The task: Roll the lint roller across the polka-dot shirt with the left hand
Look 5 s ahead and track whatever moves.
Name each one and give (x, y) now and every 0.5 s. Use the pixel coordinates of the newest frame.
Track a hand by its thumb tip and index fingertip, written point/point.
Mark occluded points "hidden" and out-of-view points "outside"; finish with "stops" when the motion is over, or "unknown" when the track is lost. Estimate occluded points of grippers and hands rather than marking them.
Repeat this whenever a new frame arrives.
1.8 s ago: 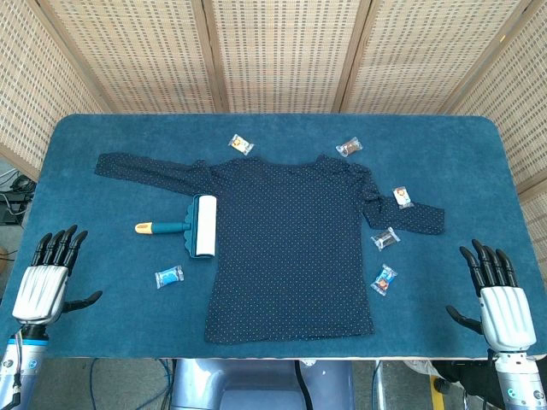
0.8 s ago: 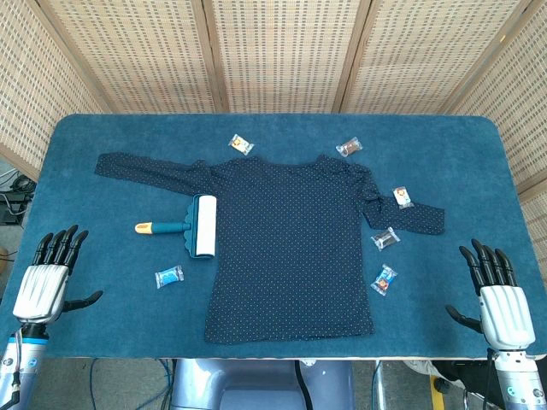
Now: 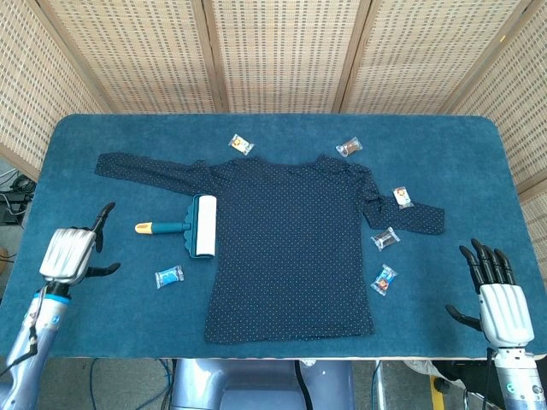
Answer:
teal lint roller with white roll: (188, 226) (188, 226) (188, 226) (188, 226) (188, 226) (188, 226) (190, 229) (191, 225) (195, 221) (210, 225) (218, 229)
left robot hand: (120, 265)/(115, 203) (138, 233)/(138, 221) (148, 234)/(150, 219) (157, 233)/(159, 216) (164, 232)/(167, 217) (171, 236)/(173, 222) (174, 238)/(174, 225) (173, 233)/(176, 220) (174, 229)/(179, 217) (187, 229)/(193, 213) (190, 225)/(187, 210)
right robot hand: (446, 306)/(461, 247) (449, 302)/(463, 243) (454, 300)/(471, 241) (458, 298)/(477, 239) (460, 297)/(481, 239) (462, 296)/(484, 237) (462, 295)/(485, 237) (464, 295)/(489, 237) (466, 294)/(493, 236) (468, 293)/(497, 235) (471, 291)/(501, 233)

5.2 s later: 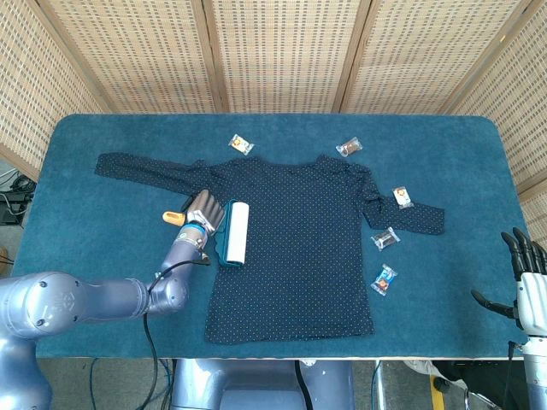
teal lint roller with white roll: (221, 231) (245, 234) (273, 237) (244, 234) (215, 231) (228, 233) (262, 242) (255, 243) (229, 235) (196, 228) (179, 230)
left robot hand: (191, 224)/(185, 208) (215, 229)/(210, 213) (242, 232)/(239, 217) (212, 230)/(209, 214) (183, 227)/(178, 212) (196, 230)/(192, 215) (231, 240)/(228, 224) (223, 240)/(220, 224) (205, 239)/(198, 221) (175, 238)/(174, 221) (154, 236)/(163, 202)
right robot hand: (472, 290)/(503, 232) (471, 290)/(502, 232) (477, 290)/(509, 231) (470, 291)/(500, 233) (466, 293)/(495, 234) (466, 292)/(495, 234) (468, 292)/(497, 233) (468, 292)/(499, 233) (466, 294)/(495, 235) (459, 296)/(483, 238) (452, 300)/(472, 242)

